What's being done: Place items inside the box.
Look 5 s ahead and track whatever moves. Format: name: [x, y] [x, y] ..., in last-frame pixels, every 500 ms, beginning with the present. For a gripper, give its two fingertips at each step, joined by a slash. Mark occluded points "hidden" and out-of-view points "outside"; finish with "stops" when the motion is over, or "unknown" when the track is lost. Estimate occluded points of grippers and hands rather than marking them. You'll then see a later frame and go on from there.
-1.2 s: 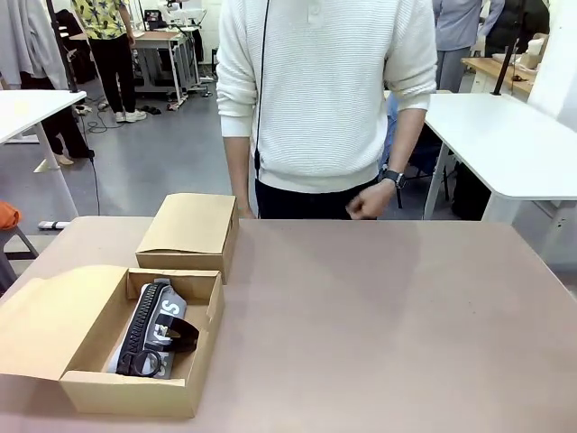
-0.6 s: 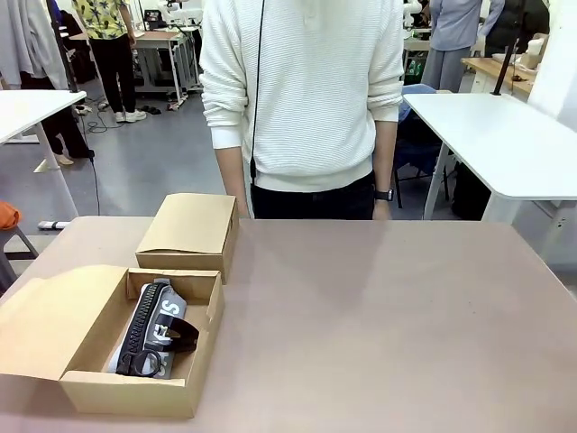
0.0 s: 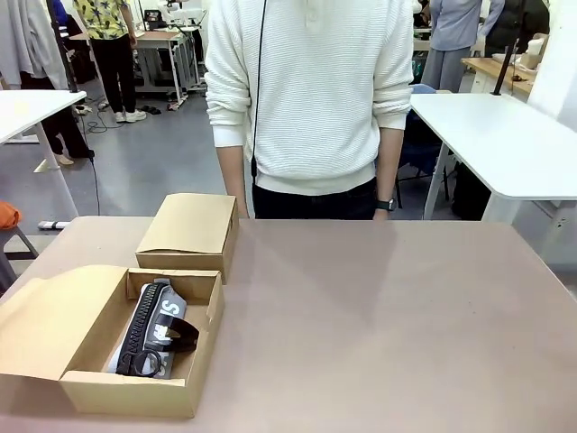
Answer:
cardboard box with hinged lid: [117, 339] [117, 339] [117, 339] [117, 338] [116, 334] [115, 324] [122, 319] [142, 327] [143, 335] [144, 344] [144, 340]
robot's left gripper: outside outside outside/[14, 327] outside/[30, 334] [2, 362]/[41, 327] outside/[32, 285] [1, 330]/[54, 276] [100, 294]/[131, 249] [178, 315]/[193, 278] [200, 328]/[212, 290] [162, 295]/[182, 265]

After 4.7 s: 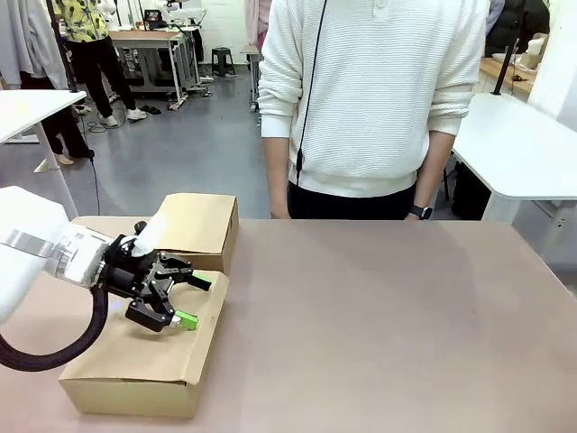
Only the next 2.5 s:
robot's left gripper: [198, 323]/[211, 286] [126, 269]/[148, 248] [123, 267]/[145, 247] [117, 263]/[138, 246] [96, 256]/[111, 253] [49, 229]/[62, 252]

